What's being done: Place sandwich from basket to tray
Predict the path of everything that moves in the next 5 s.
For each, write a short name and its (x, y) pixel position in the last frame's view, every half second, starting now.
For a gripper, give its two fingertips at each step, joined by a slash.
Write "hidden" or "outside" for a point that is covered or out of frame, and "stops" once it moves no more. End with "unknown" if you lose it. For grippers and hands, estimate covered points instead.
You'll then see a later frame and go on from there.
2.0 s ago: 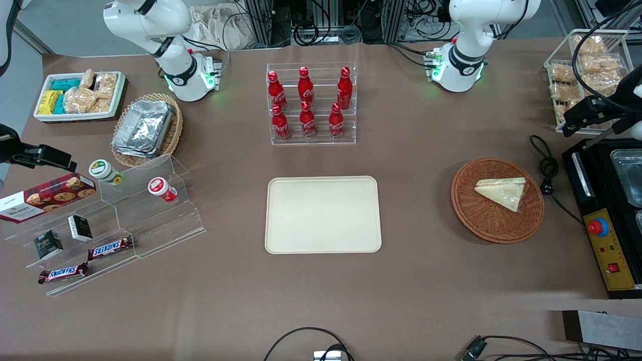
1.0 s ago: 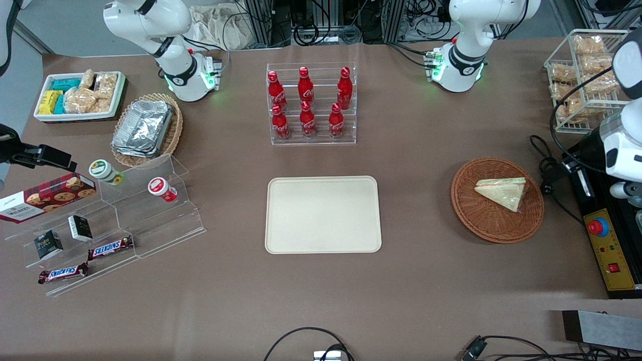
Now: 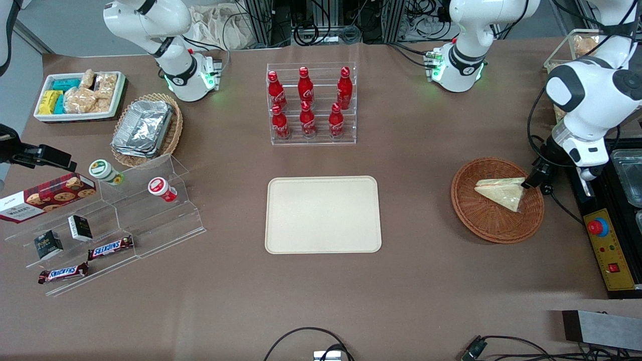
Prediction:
wrapped triangular sandwich: (504, 192) (504, 192) (504, 192) (504, 192) (503, 192) (501, 192) (504, 182) (504, 171) (476, 172) (448, 180) (416, 195)
gripper: (525, 186)/(534, 166) (519, 192)/(529, 173) (517, 195)/(526, 176) (513, 197)/(522, 178) (511, 194)/(516, 186) (510, 193)/(512, 189) (513, 182)/(516, 180) (518, 172)/(522, 170) (482, 172)/(488, 171) (451, 178)/(457, 178) (420, 188)/(426, 187)

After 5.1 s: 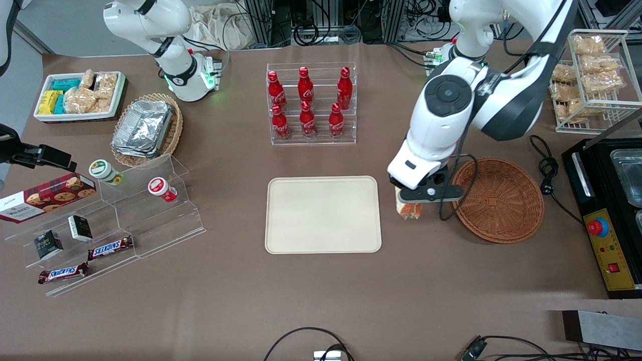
wrapped triangular sandwich: (408, 199) (390, 204) (367, 204) (357, 207) (354, 208) (353, 208) (353, 208) (353, 208) (353, 208) hidden (353, 208)
gripper: (411, 191)/(417, 191) (387, 200)/(393, 200) (362, 201)/(368, 201) (354, 206)/(360, 205) (348, 204)/(355, 204) (350, 206)/(357, 207) (346, 210)/(356, 210) (339, 210)/(365, 209) (342, 216)/(370, 214) (371, 224)/(402, 215) (413, 236)/(446, 223)

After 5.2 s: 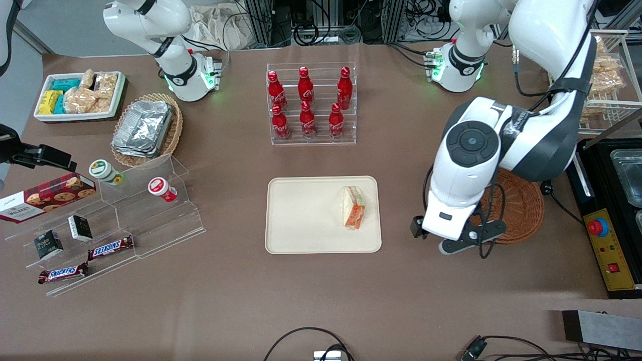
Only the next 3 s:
gripper: (425, 235)/(459, 222) (452, 228)/(488, 216) (512, 208)/(553, 201) (558, 171)/(604, 169) (561, 155)/(609, 154) (568, 148)/(616, 146) (568, 142)/(617, 140)

